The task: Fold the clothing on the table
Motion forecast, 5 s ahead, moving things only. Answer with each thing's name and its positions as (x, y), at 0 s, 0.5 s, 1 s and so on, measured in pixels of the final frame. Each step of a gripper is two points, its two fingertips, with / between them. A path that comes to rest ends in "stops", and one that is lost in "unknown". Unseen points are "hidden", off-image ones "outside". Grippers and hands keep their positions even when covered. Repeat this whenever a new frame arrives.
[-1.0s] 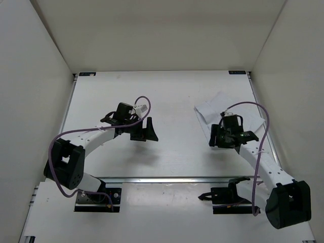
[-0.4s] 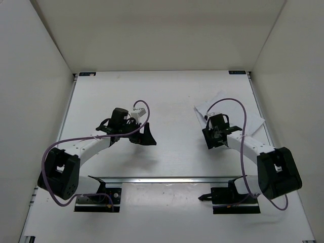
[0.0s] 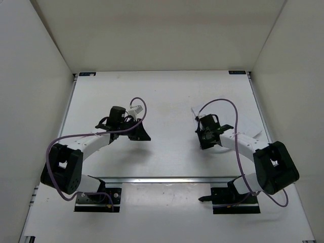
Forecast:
white cloth: (225, 124) (214, 132) (215, 135) (198, 122) (176, 111) (168, 118) (169, 85) (171, 125) (172, 130) (171, 121) (171, 121)
robot's left gripper: (150, 138)/(151, 138) (166, 118)/(173, 119) (171, 125)/(177, 126) (166, 121)/(166, 121) (143, 85)/(143, 85) (143, 89)/(143, 89) (141, 62)/(141, 62) (140, 153)/(140, 153) (145, 134)/(145, 134) (145, 113)/(151, 103) (137, 118)/(145, 110)
robot's right gripper: (201, 147)/(201, 147) (194, 165)/(194, 165) (195, 165)/(195, 165) (202, 145)/(202, 145) (209, 106)/(209, 106) (206, 99)/(206, 99) (199, 64)/(199, 64) (192, 157)/(192, 157) (201, 141)/(201, 141) (202, 110)/(206, 112) (192, 143)/(197, 146)

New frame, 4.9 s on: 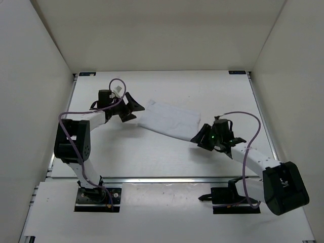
white cloth: (171, 121) (171, 121) (186, 119) (189, 119) (191, 119) (191, 125) (189, 130) (179, 133) (176, 137) (174, 138) (174, 138)
robot's left gripper: (136, 117)/(145, 109) (139, 127)/(141, 125) (153, 136)/(153, 136) (157, 132)/(162, 130) (156, 125)/(162, 122) (161, 120)/(161, 120) (166, 142)/(166, 142) (165, 141)/(165, 141) (163, 142)/(163, 142) (157, 143)/(159, 143) (151, 144)/(153, 142)
robot's right gripper: (192, 140)/(197, 144) (192, 140)/(192, 140) (213, 132)/(213, 132) (214, 134)/(214, 134) (213, 138)/(213, 138) (213, 139)/(213, 139) (213, 120)/(213, 120) (171, 141)/(171, 141) (162, 142)/(162, 142) (160, 146)/(161, 146) (163, 126)/(166, 125)

